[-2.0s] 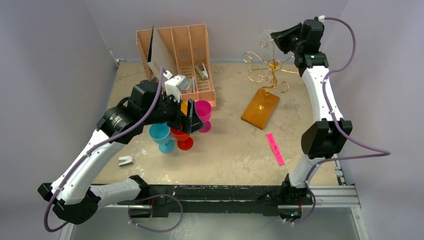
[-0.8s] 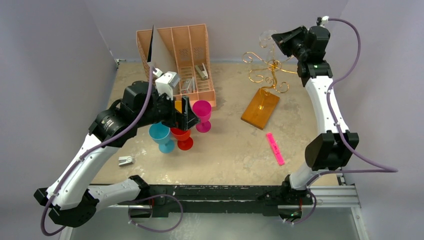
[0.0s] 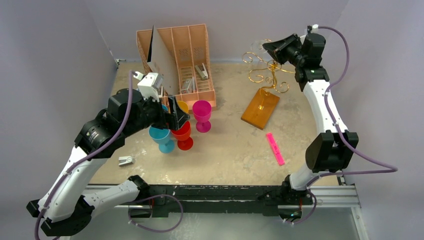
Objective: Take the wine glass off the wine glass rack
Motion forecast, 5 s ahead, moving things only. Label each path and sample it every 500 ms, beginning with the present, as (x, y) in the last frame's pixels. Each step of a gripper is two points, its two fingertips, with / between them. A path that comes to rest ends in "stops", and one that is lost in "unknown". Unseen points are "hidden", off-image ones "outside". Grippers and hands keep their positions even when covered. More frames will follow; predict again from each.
clear wine glass: (255, 57) (249, 50) (244, 41) (233, 48) (226, 75) (225, 105) (228, 113) (229, 113) stops
robot's left gripper: (169, 111)/(189, 116) (168, 111)/(188, 115) (169, 111)/(189, 115) (168, 112)/(188, 116) (171, 111)/(190, 116) (196, 107)/(208, 115) (214, 113)/(220, 117) (226, 116)/(228, 118) stops
robot's right gripper: (264, 45)/(264, 46) (257, 36)/(257, 36) (254, 28)/(254, 28) (239, 32)/(239, 32) (235, 61)/(235, 61) (226, 100)/(226, 100) (229, 109)/(229, 108) (229, 110)/(229, 110) (229, 108)/(229, 108) (230, 110)/(230, 110) (231, 117)/(233, 110)

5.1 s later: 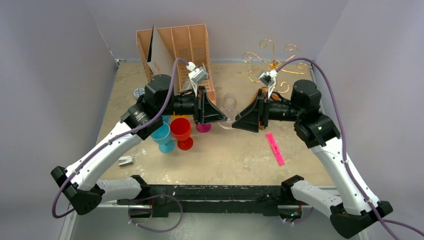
clear wine glass: (229, 109) (225, 103) (224, 103) (225, 104) (220, 104) (212, 105) (212, 112) (213, 117) (213, 118) (214, 120) (215, 124)
robot's left gripper: (226, 117)/(227, 117) (225, 114)/(226, 115) (225, 113)/(225, 114) (227, 113)/(227, 113) (217, 111)/(227, 120) (184, 99)/(200, 105) (190, 97)/(202, 106) (188, 81)/(194, 87) (193, 85)/(197, 89) (203, 92)/(206, 100) (204, 93)/(205, 101)
robot's right gripper: (233, 123)/(235, 117) (230, 121)/(231, 119) (225, 118)/(225, 117) (225, 118)/(226, 118) (222, 124)/(222, 124) (221, 135)/(221, 134) (224, 143)/(224, 143) (225, 147)/(225, 147) (227, 149)/(227, 149) (229, 152)/(229, 152) (230, 155)/(230, 155)

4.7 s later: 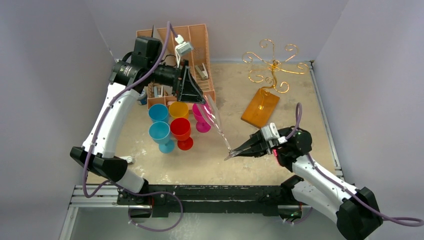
clear wine glass: (215, 123) (215, 125) (214, 131) (213, 134) (213, 136) (213, 138) (211, 143) (208, 139) (206, 135) stops
robot's left gripper: (204, 92)/(206, 100) (209, 103)/(210, 109) (209, 114)/(209, 115) (207, 118)/(207, 119) (205, 120)/(206, 121) (209, 123)/(209, 124) (213, 136)/(214, 137) (212, 133)/(214, 134) (213, 131)/(214, 132) (212, 130)/(213, 131) (208, 126)/(215, 132)
robot's right gripper: (230, 154)/(230, 154) (231, 155)/(230, 154) (233, 158)/(233, 158) (233, 159)/(232, 158) (236, 164)/(231, 149) (233, 157)/(232, 139) (235, 128)/(246, 120) (251, 121)/(260, 122) (259, 119)/(272, 120) (258, 119)/(273, 120) (256, 114)/(274, 113)

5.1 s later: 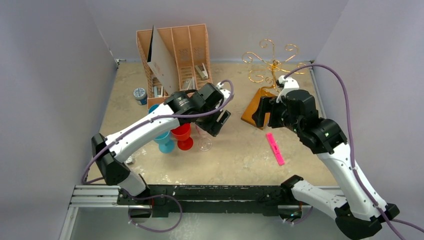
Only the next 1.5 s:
robot's left gripper: (205, 122)/(218, 132) (183, 95)/(202, 104) (124, 80)/(149, 78) (107, 94)/(133, 87)
robot's right gripper: (253, 115)/(272, 113) (249, 84)/(272, 77) (281, 62)/(305, 63) (298, 88)/(323, 93)

